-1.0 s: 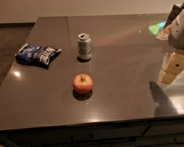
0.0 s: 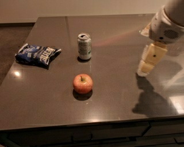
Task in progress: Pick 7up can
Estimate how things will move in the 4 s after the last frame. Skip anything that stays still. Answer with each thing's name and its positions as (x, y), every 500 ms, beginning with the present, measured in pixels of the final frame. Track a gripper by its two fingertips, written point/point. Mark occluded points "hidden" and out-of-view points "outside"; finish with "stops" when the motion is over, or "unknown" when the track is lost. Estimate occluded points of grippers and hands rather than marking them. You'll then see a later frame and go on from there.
silver and green 7up can: (85, 47) (85, 47) (85, 47) (85, 47) (85, 47) (85, 47) (84, 46) (84, 44) (85, 41)
robot gripper: (141, 75)/(141, 33) (124, 68)/(129, 31) (107, 62)/(118, 29) (94, 57)/(107, 28) (85, 55)/(99, 28) (82, 55)/(95, 28) (81, 52)/(90, 34) (81, 48)/(85, 39) (81, 44)/(85, 36)

